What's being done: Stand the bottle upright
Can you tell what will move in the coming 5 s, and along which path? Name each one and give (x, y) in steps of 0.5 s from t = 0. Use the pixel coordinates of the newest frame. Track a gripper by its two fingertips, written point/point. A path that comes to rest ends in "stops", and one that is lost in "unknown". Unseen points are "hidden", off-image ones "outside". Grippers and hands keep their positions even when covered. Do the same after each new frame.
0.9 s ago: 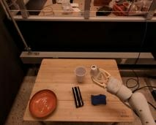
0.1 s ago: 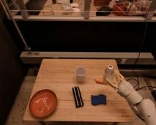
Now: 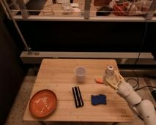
clear plastic bottle: (108, 76) (109, 79) (110, 81) (112, 82) (114, 84) (115, 86) (115, 87) (116, 88) (116, 89) (117, 90) (117, 90)
robot's right gripper: (111, 76)/(113, 75) (111, 80)/(113, 78) (113, 81)/(114, 80) (115, 82)/(117, 81) (118, 84)/(120, 83) (119, 86)/(121, 85) (118, 87)/(120, 86) (117, 88)/(121, 85) (114, 93)/(125, 84) (115, 95)/(127, 85) (117, 96)/(129, 87)

